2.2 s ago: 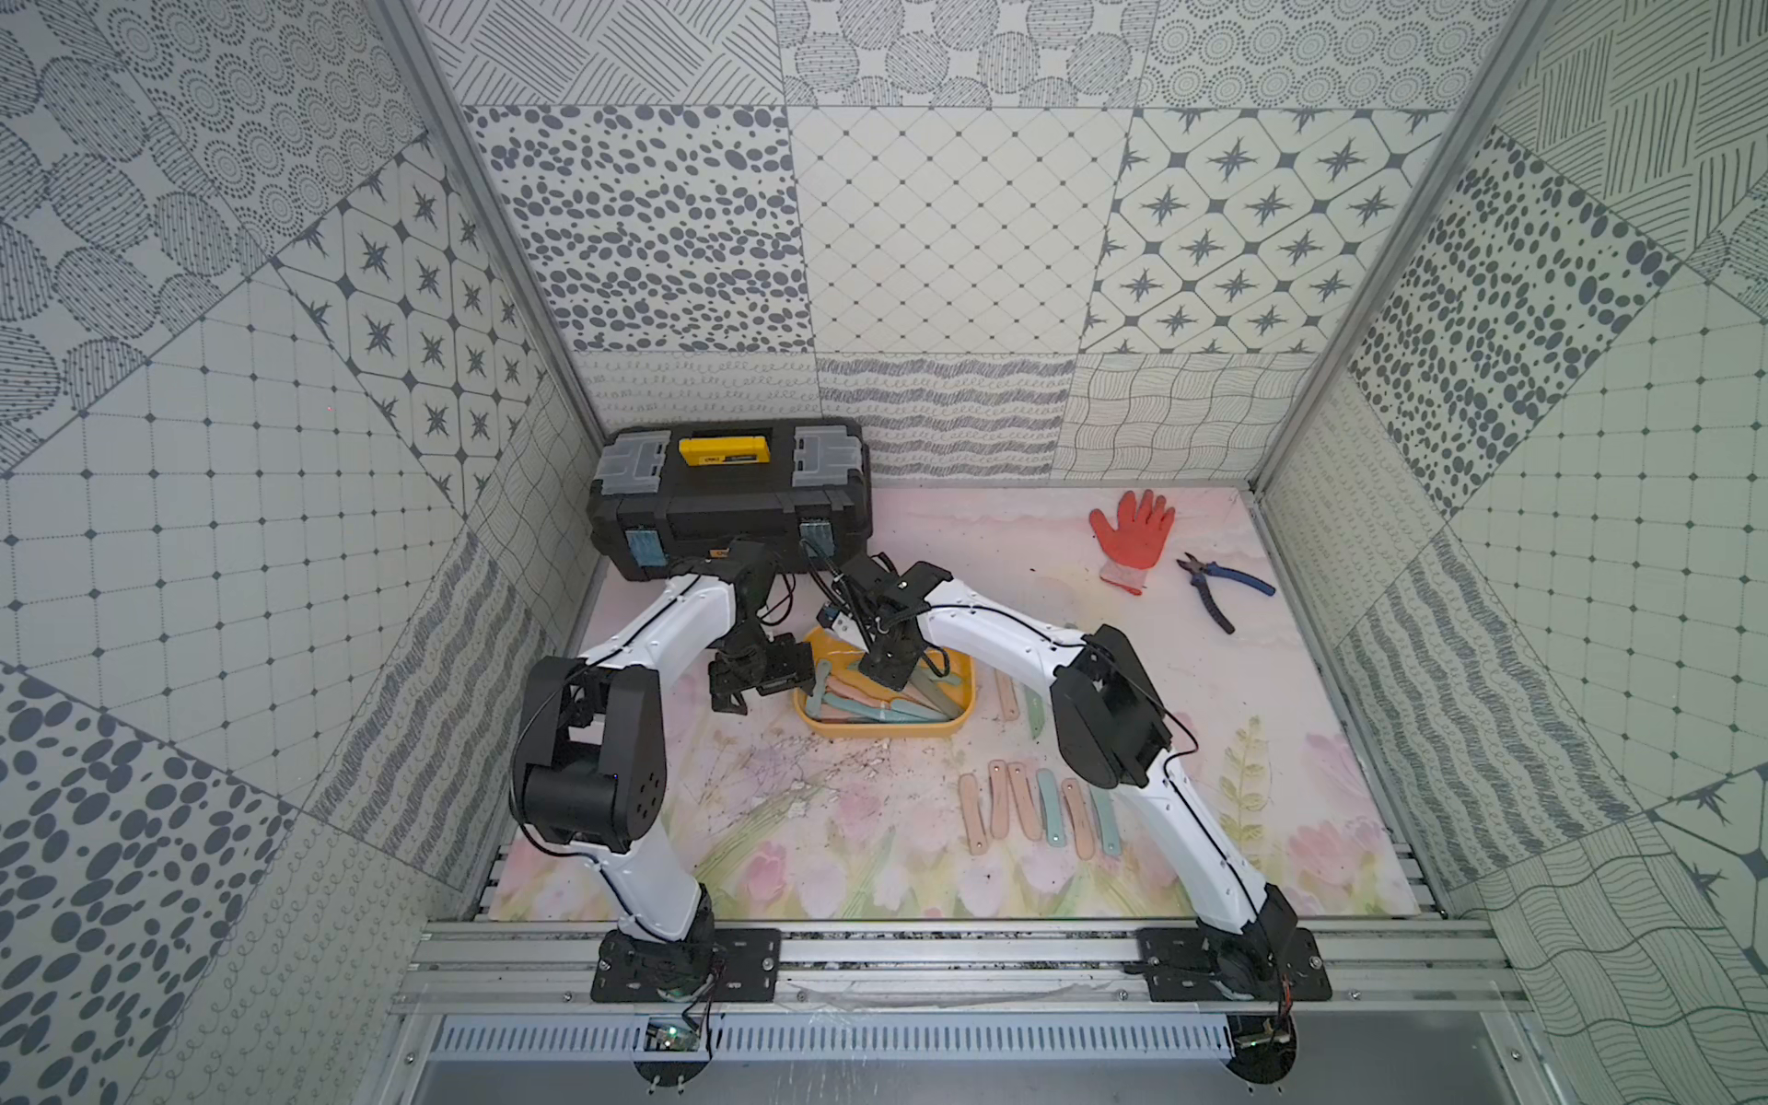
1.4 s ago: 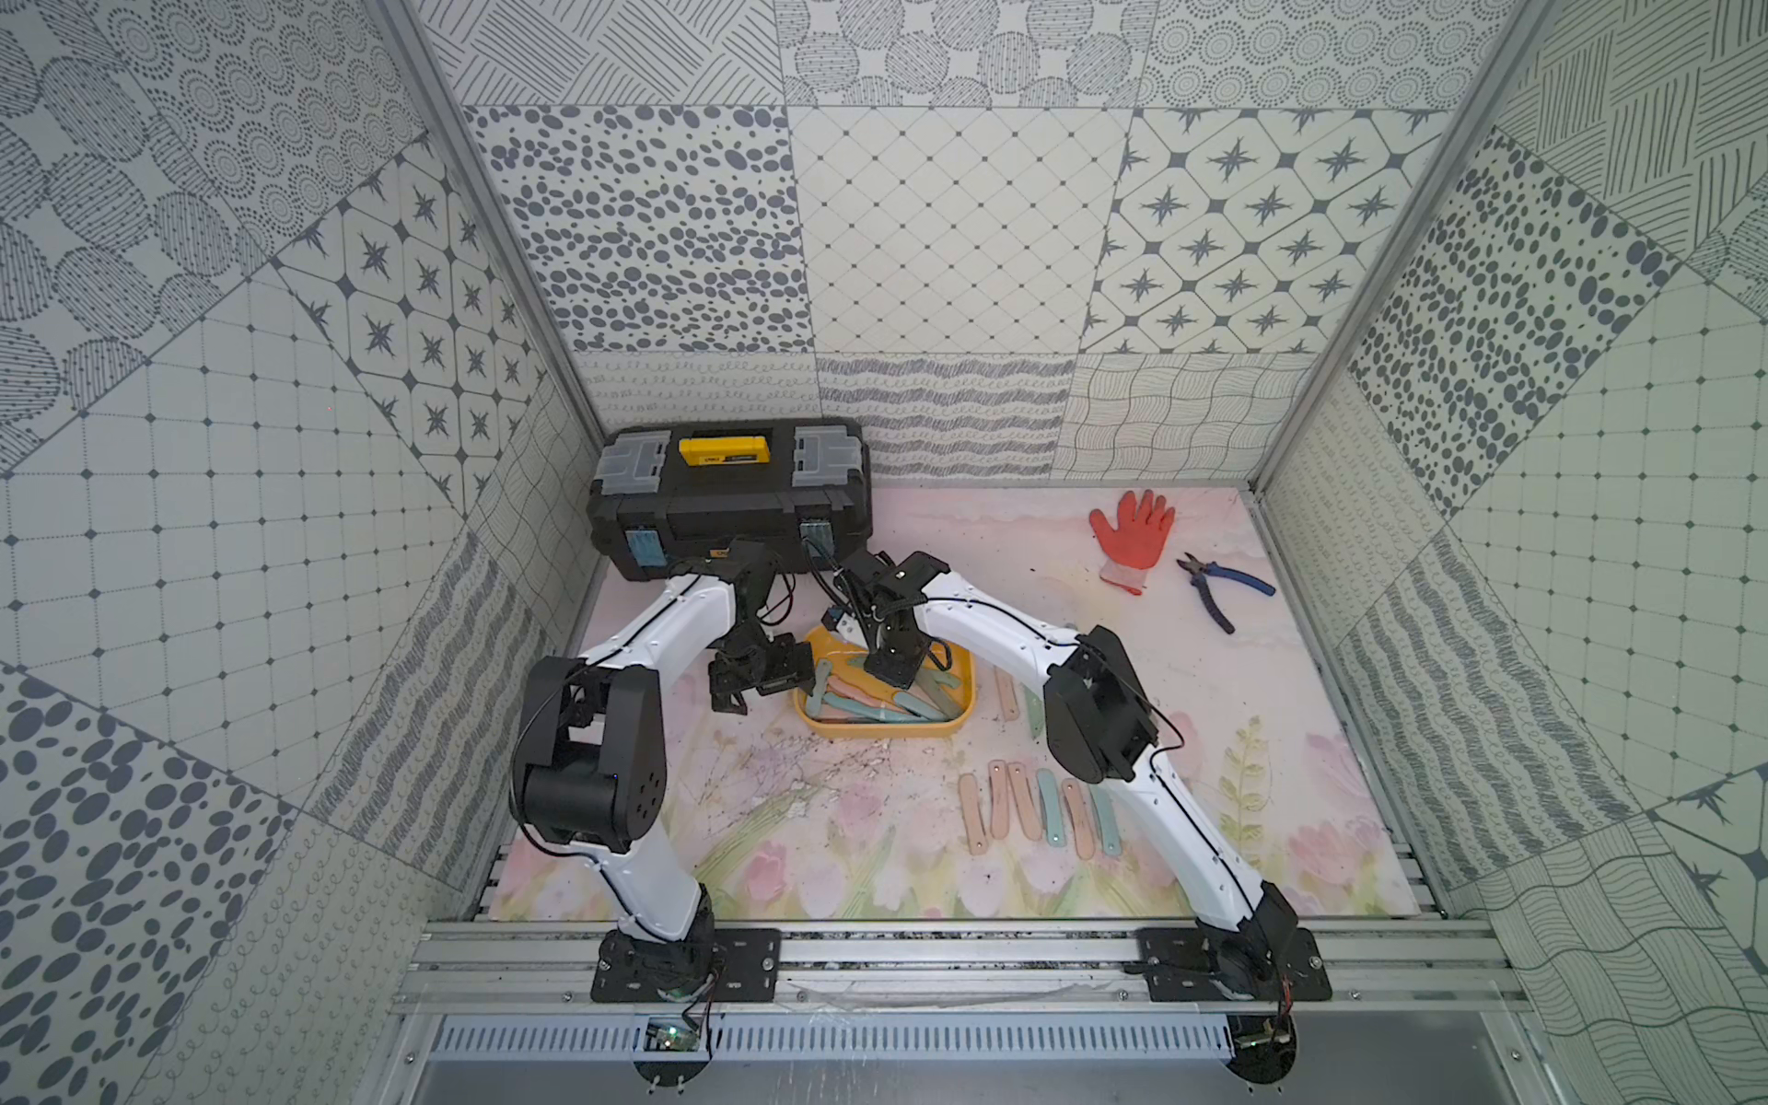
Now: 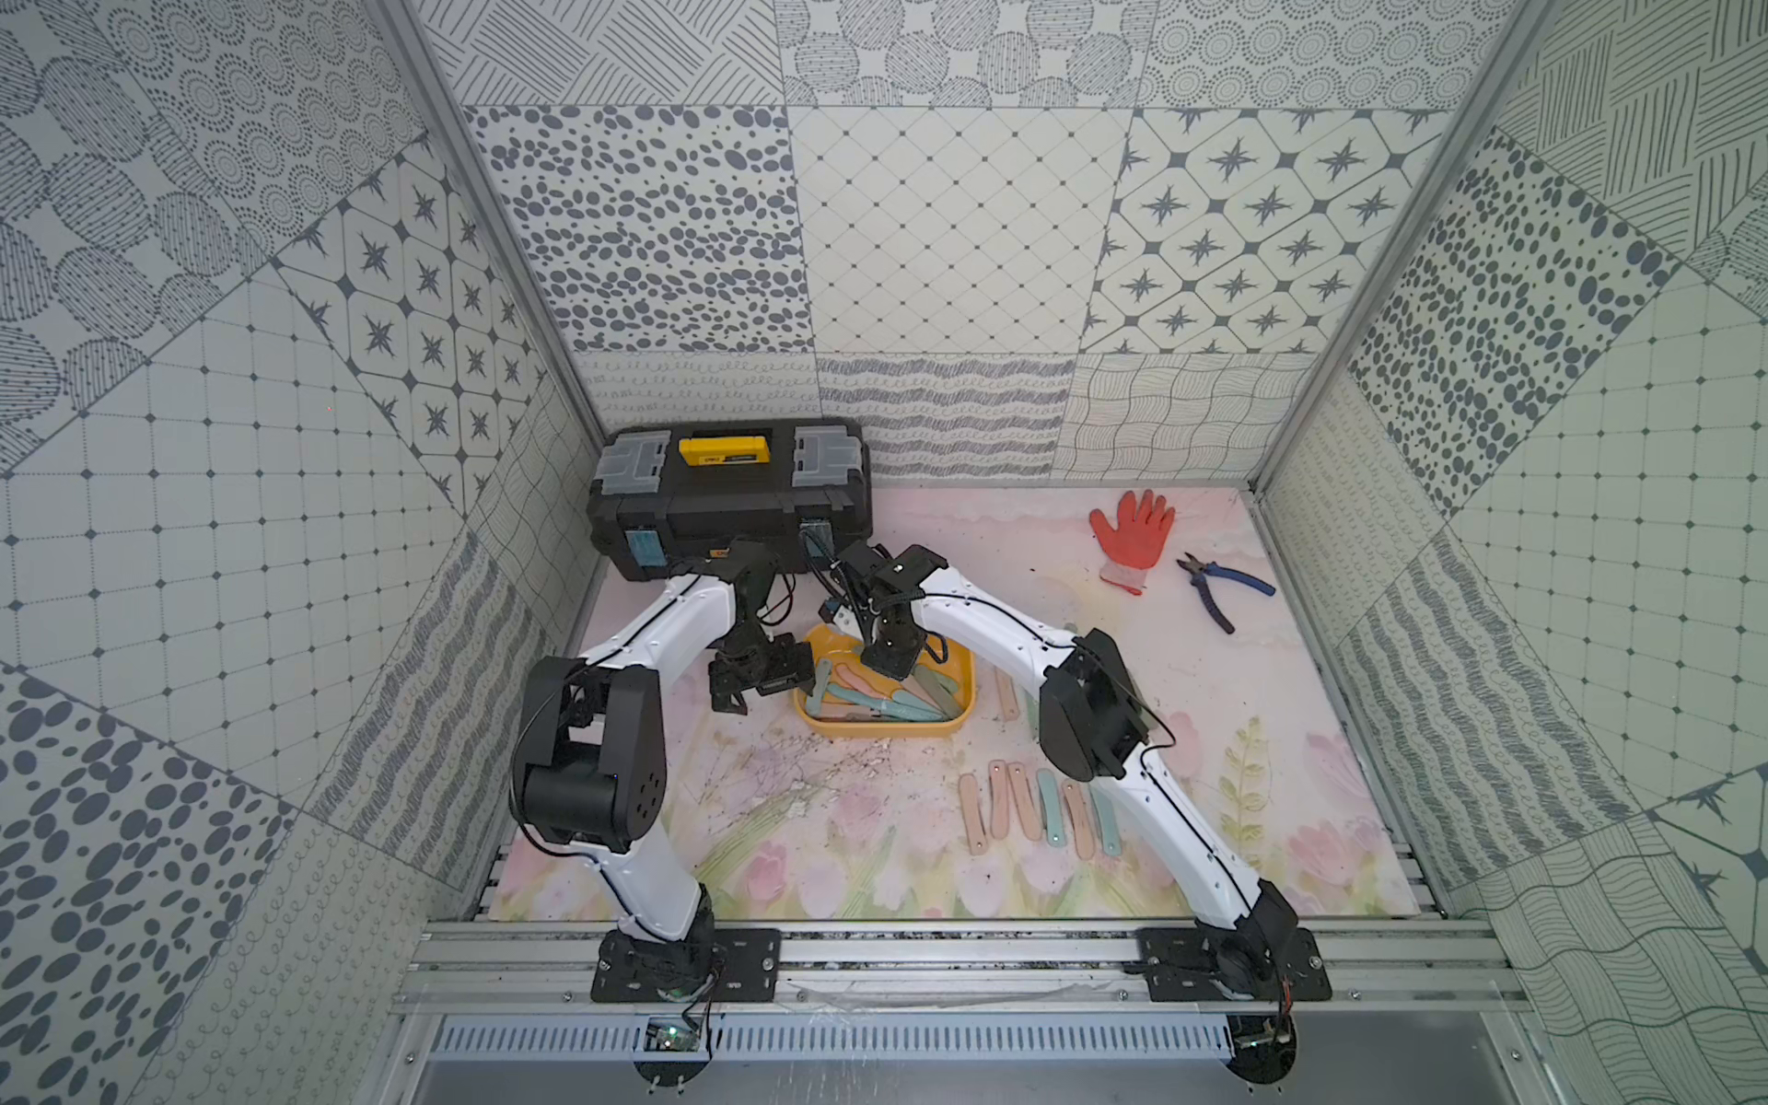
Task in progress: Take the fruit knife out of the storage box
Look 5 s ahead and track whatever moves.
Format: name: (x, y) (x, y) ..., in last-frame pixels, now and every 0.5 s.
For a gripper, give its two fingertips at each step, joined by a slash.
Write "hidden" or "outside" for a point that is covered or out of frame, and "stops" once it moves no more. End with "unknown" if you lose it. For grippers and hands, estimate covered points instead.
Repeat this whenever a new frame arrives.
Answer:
long green fruit knife: (909, 671) (918, 646) (927, 653) (955, 689) (951, 751) (947, 814) (944, 841) (942, 824) stops
right gripper: (884, 669)/(895, 660) (887, 643)/(895, 635) (895, 646)/(904, 638) (929, 677)/(940, 669) (931, 734)/(943, 729) (933, 792)/(946, 788) (933, 818)/(946, 815) (931, 804)/(947, 801) (930, 785)/(950, 782) (926, 718)/(946, 715) (903, 678)/(920, 669)

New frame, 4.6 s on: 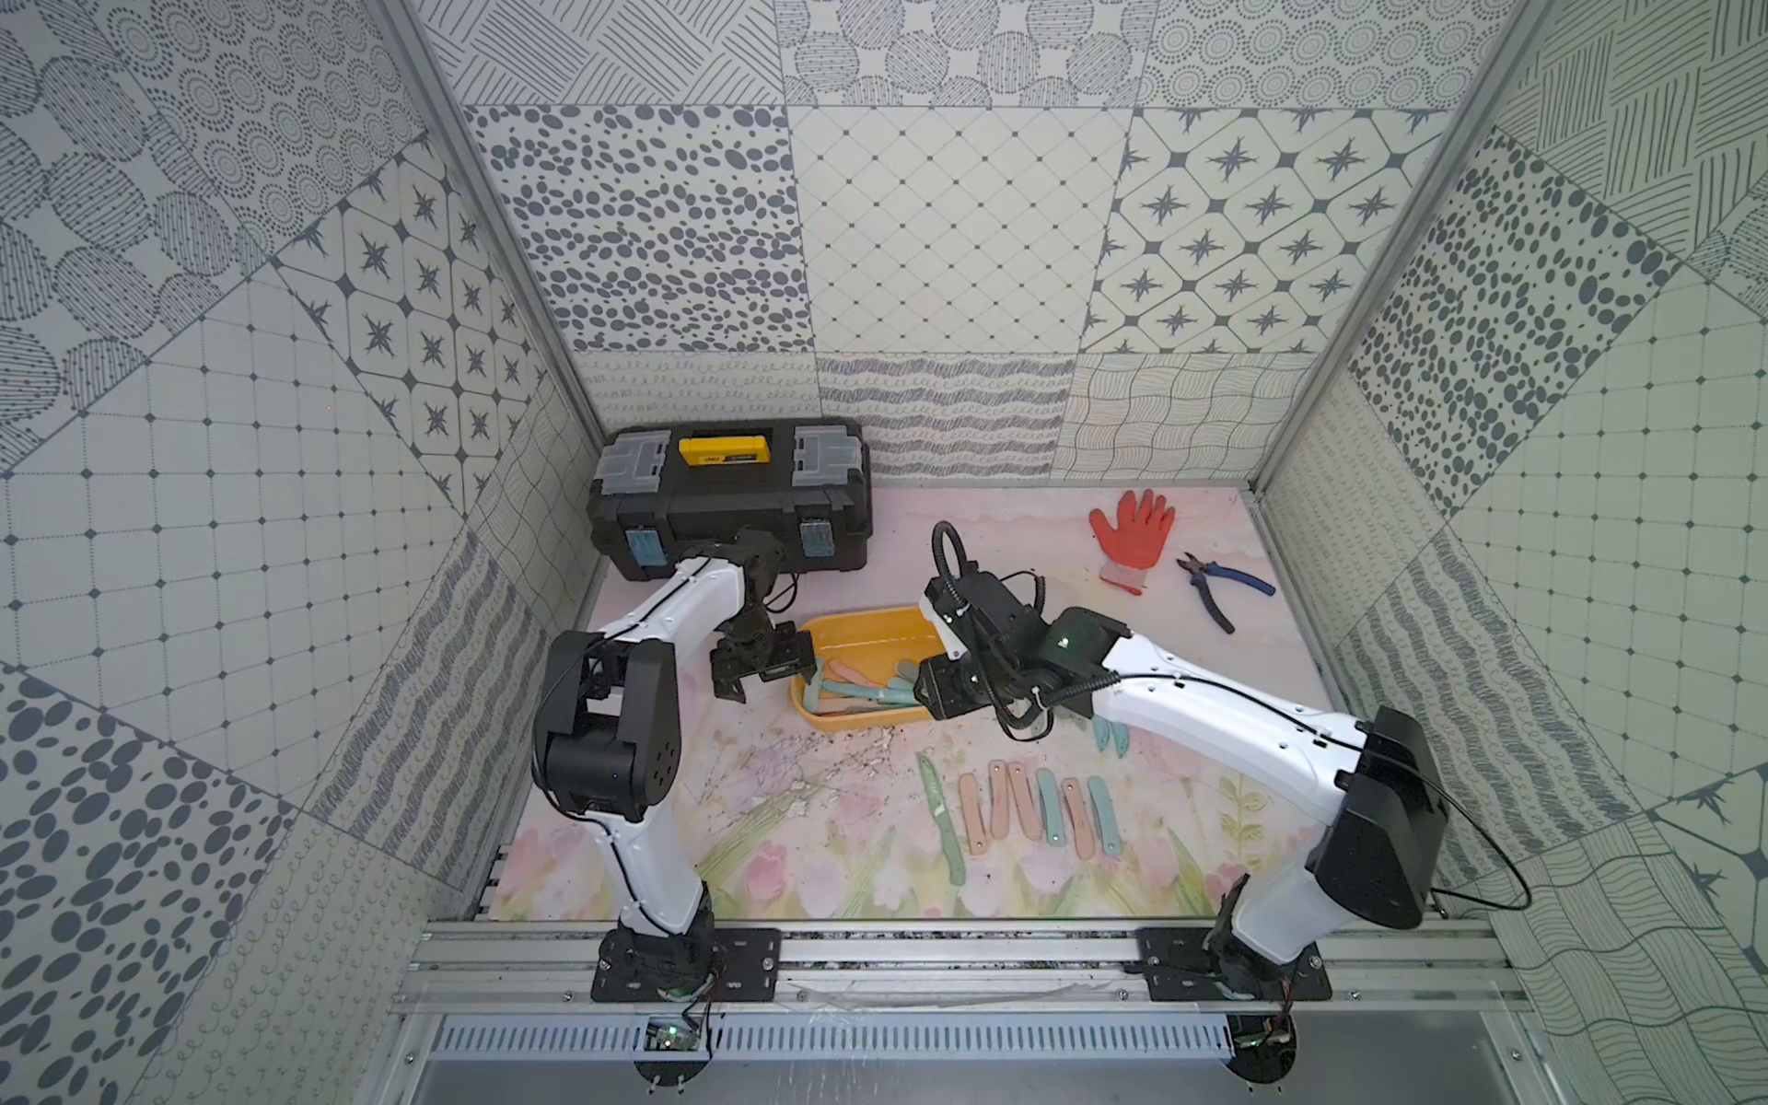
olive folded knife: (923, 680) (923, 680) (916, 677) (919, 675) (922, 673) (920, 671) (920, 671) (920, 670) (919, 658) (924, 646) (933, 730)
left gripper: (815, 666)/(798, 674) (807, 646)/(790, 655) (804, 630)/(787, 639) (805, 624)/(789, 633) (807, 627)/(791, 635) (809, 648)/(793, 657) stops
right gripper: (925, 704)/(945, 702) (898, 671)/(914, 660) (900, 669)/(917, 658) (905, 669)/(921, 657) (907, 668)/(923, 657) (898, 666)/(914, 655) (899, 667)/(913, 656) (899, 662)/(910, 653) (899, 643)/(911, 636) (908, 625)/(922, 620) (921, 707)/(937, 703)

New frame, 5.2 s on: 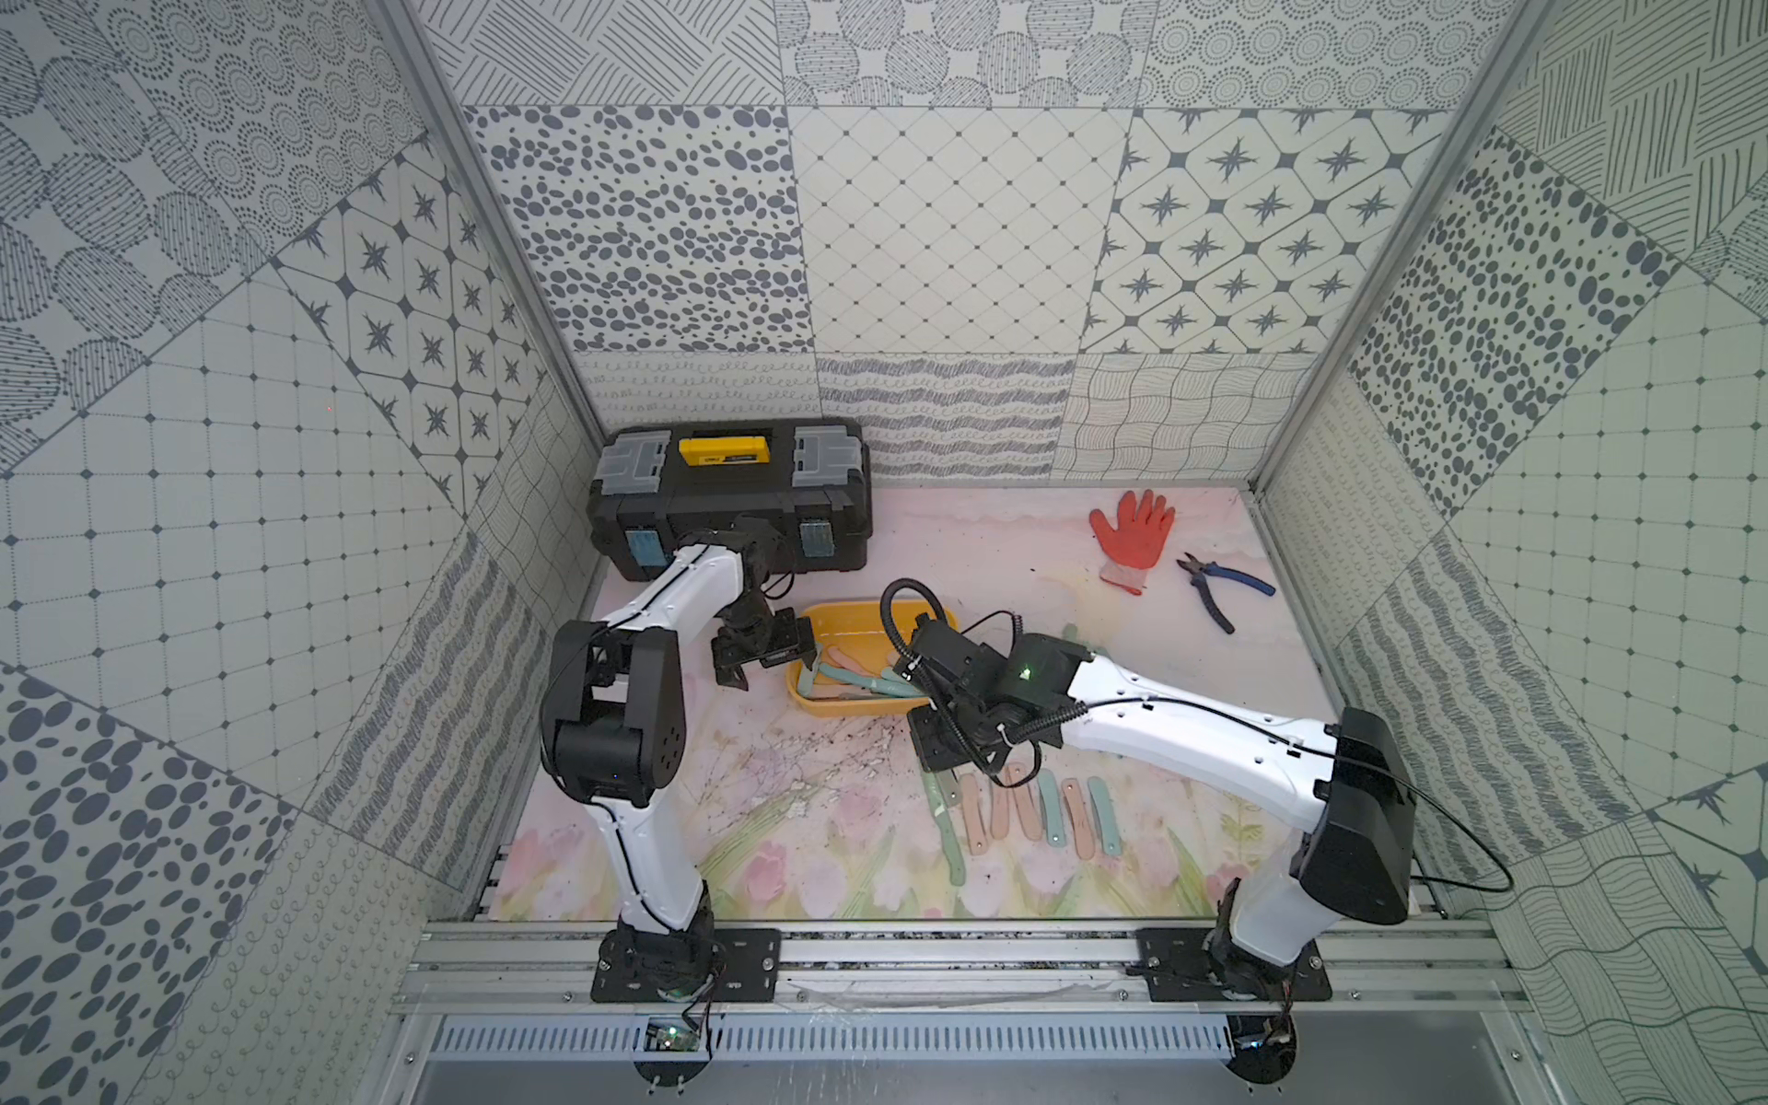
olive folded knife: (931, 785) (923, 826) stops
right gripper: (920, 760)/(937, 757) (909, 812)/(925, 809) (901, 812)/(917, 809) (895, 815)/(920, 809) (893, 770)/(916, 764) (885, 705)/(906, 697) (873, 645)/(892, 634) (858, 651)/(876, 639) (843, 657)/(860, 643) (835, 666)/(852, 652) (843, 675)/(859, 662)

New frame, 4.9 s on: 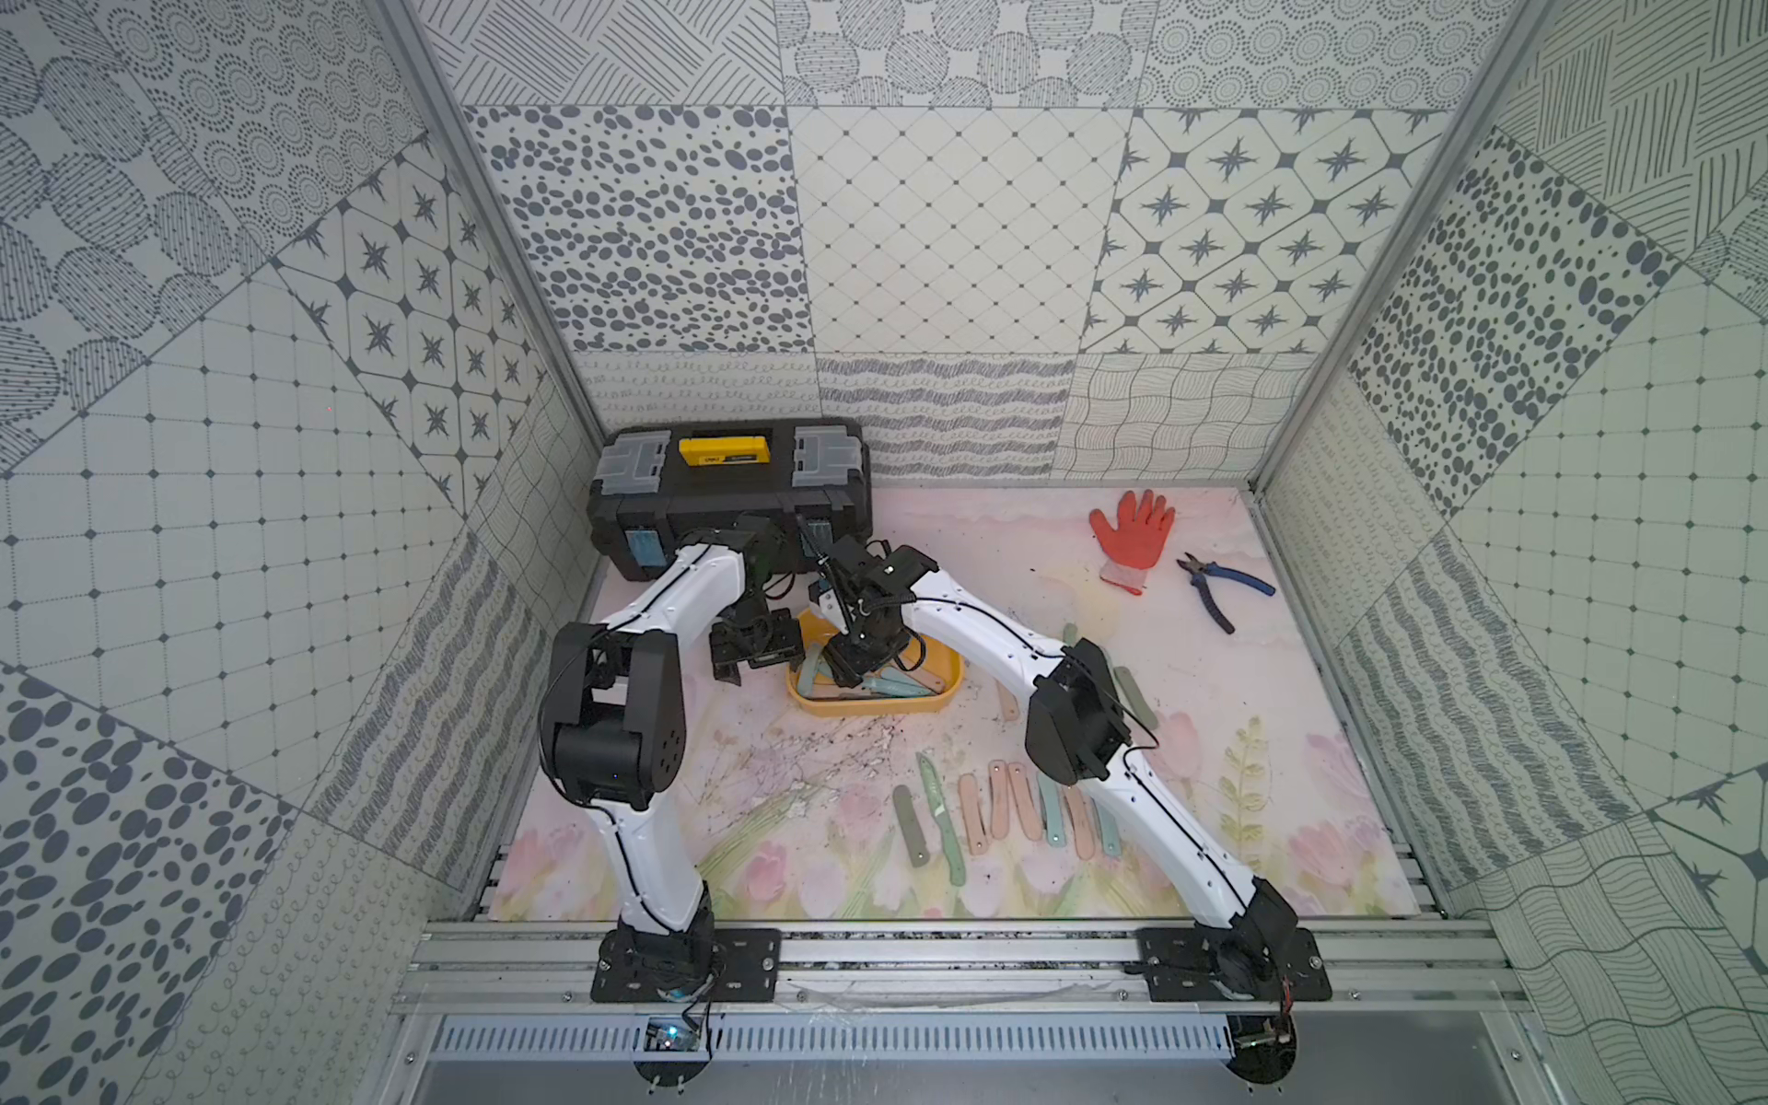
right gripper: (840, 677)/(856, 663) (854, 669)/(870, 657) (862, 663)/(876, 652) (867, 649)/(881, 638) (867, 649)/(881, 638) (870, 657)/(884, 646) (874, 654)/(887, 643) (876, 652)/(889, 641) (875, 655)/(888, 644) (869, 664)/(884, 651) (861, 663)/(877, 649)

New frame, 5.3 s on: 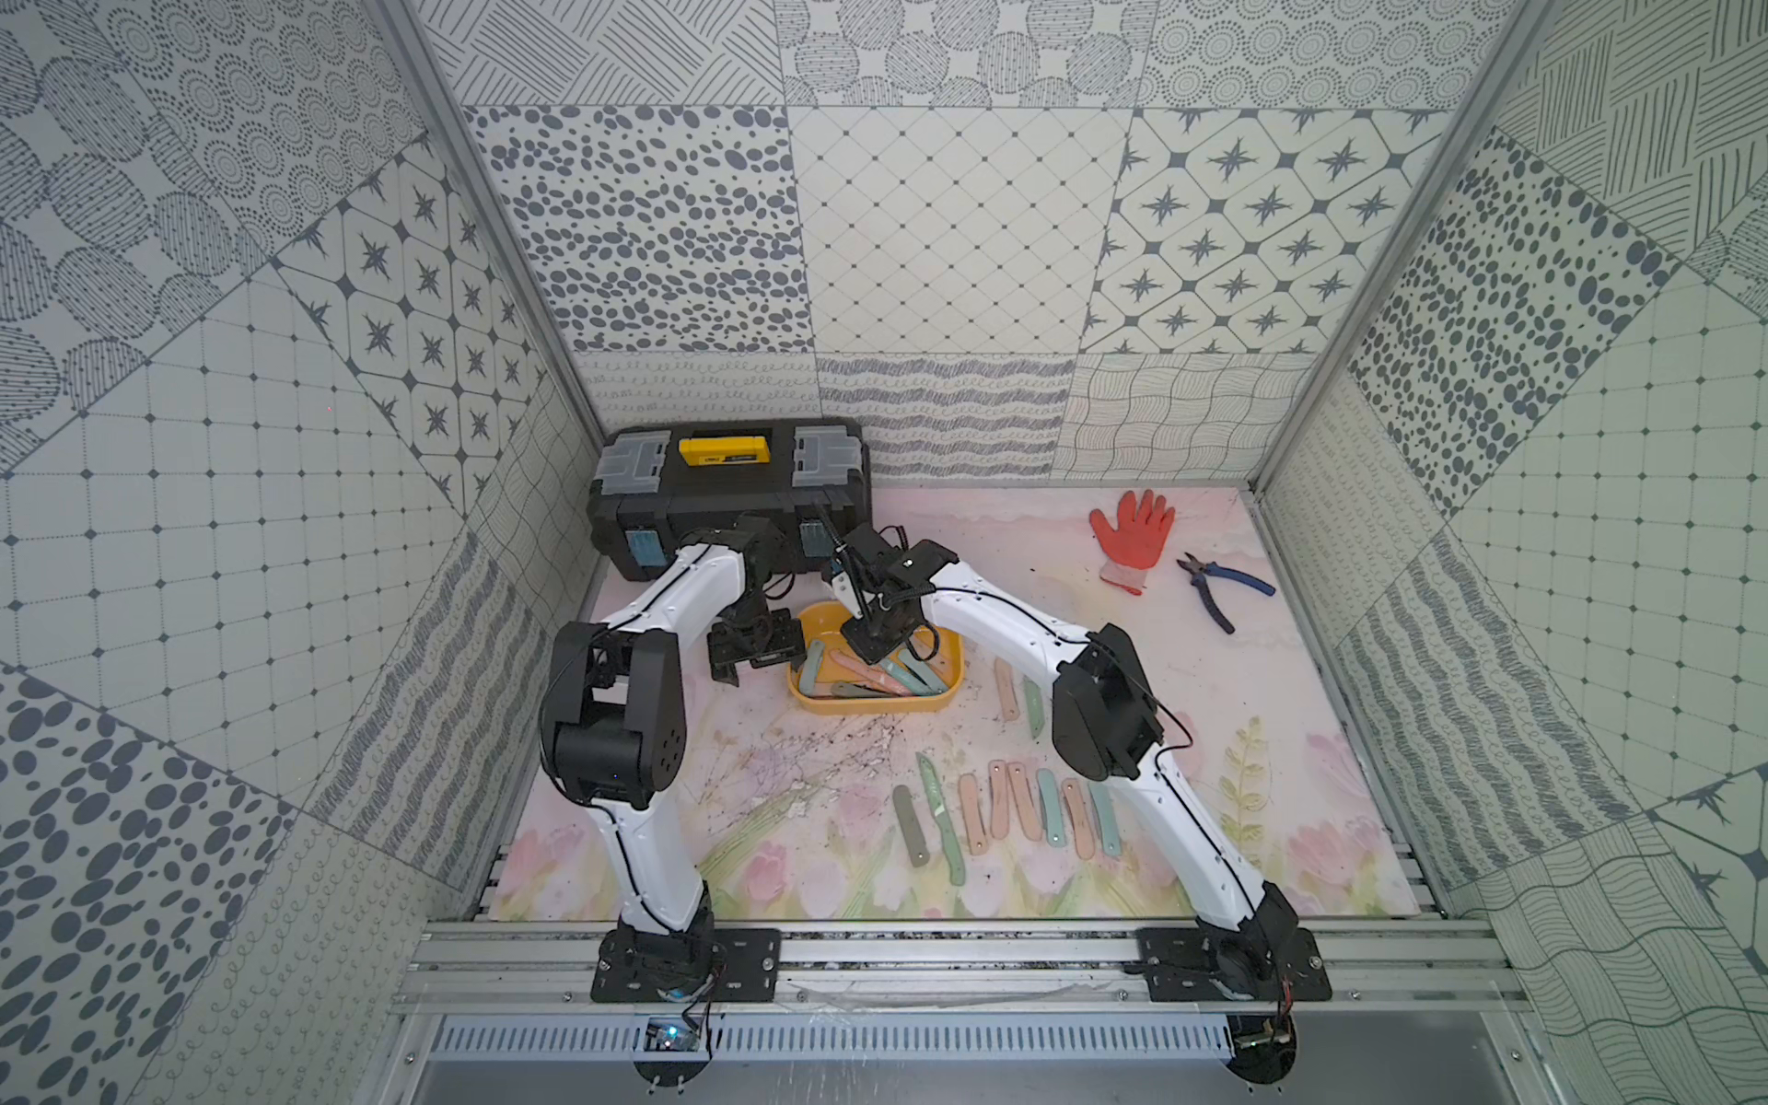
right gripper: (859, 655)/(876, 641) (862, 652)/(879, 638) (865, 662)/(881, 649) (867, 660)/(881, 650) (867, 655)/(878, 647) (865, 632)/(876, 624) (876, 621)/(888, 613) (903, 605)/(919, 597) (871, 653)/(888, 640) (864, 666)/(881, 652) (861, 666)/(877, 653)

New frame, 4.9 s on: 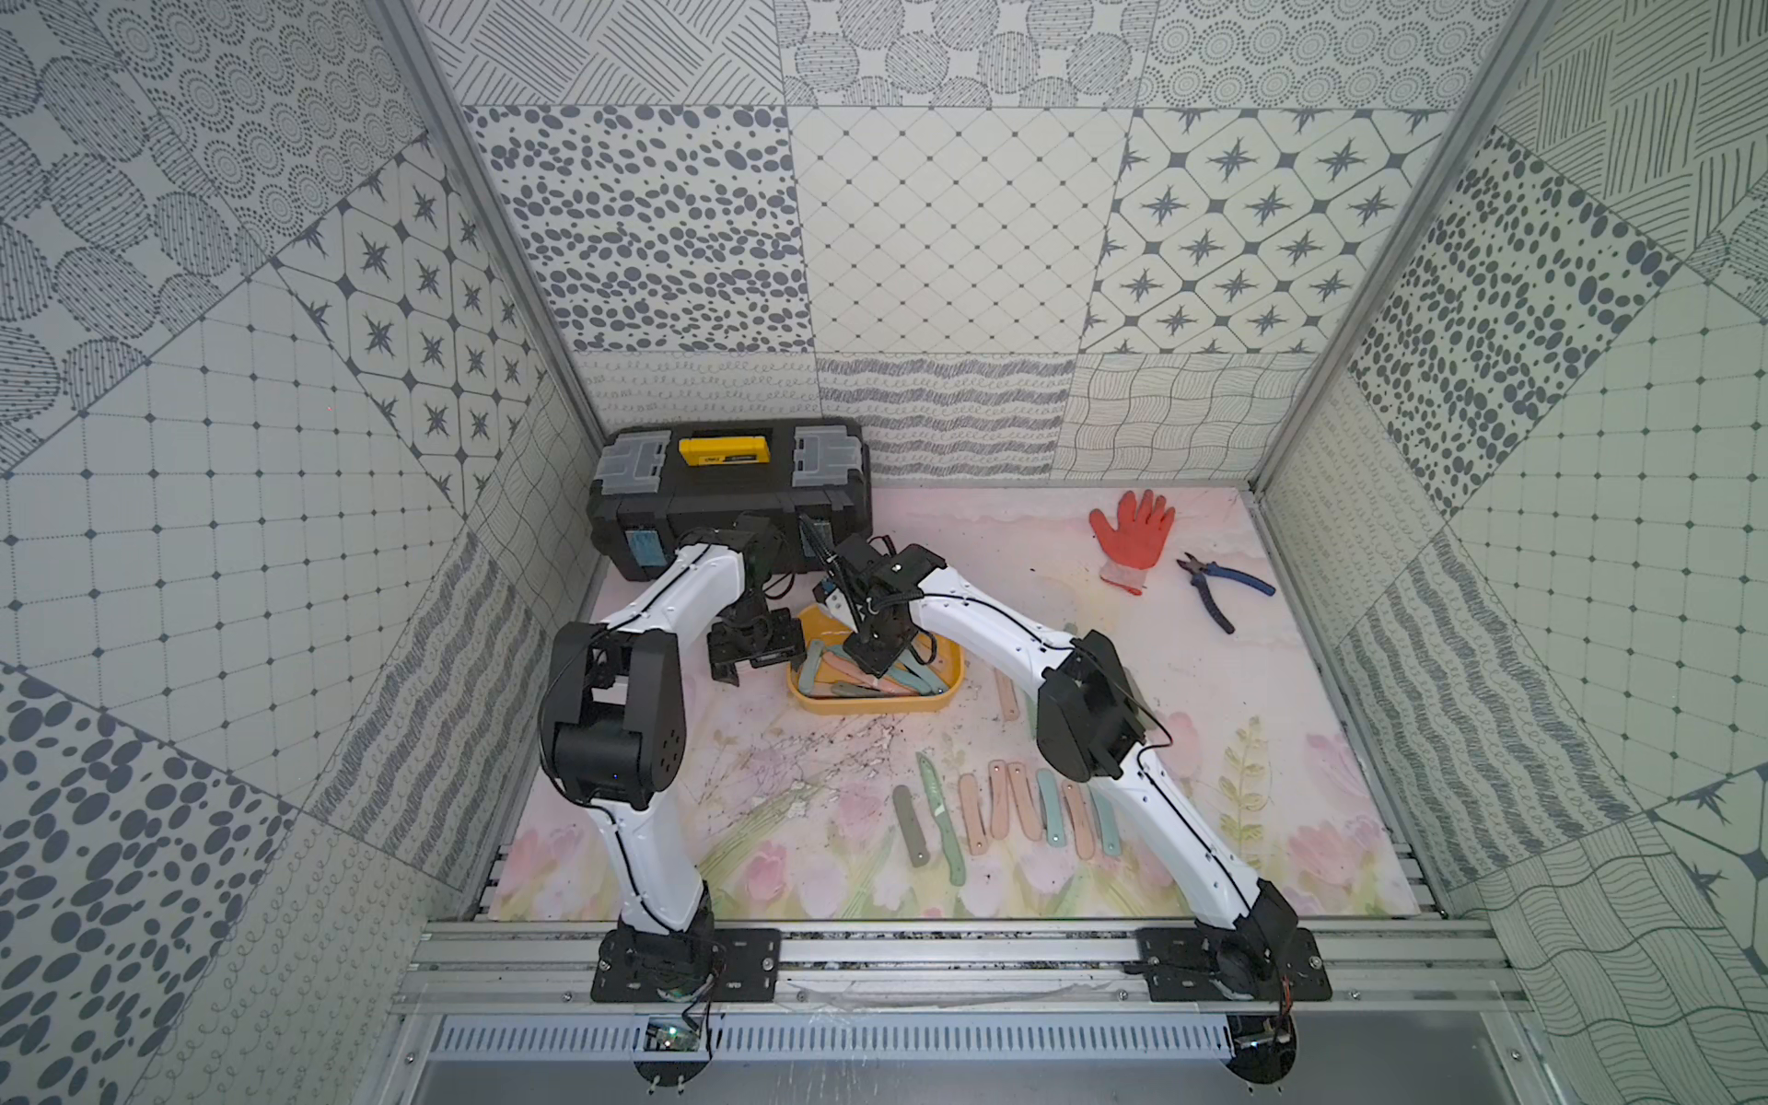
long teal fruit knife: (887, 666) (887, 666) (892, 663) (892, 661) (903, 651) (929, 636) (954, 630) (974, 660) (976, 679) stops
right gripper: (862, 666)/(879, 652) (859, 666)/(873, 655) (870, 655)/(881, 646) (869, 648)/(880, 640) (880, 630)/(892, 623) (913, 610)/(926, 605) (944, 601)/(957, 598) (965, 634)/(979, 631) (967, 659)/(981, 656) (970, 650)/(985, 647) (973, 634)/(991, 631)

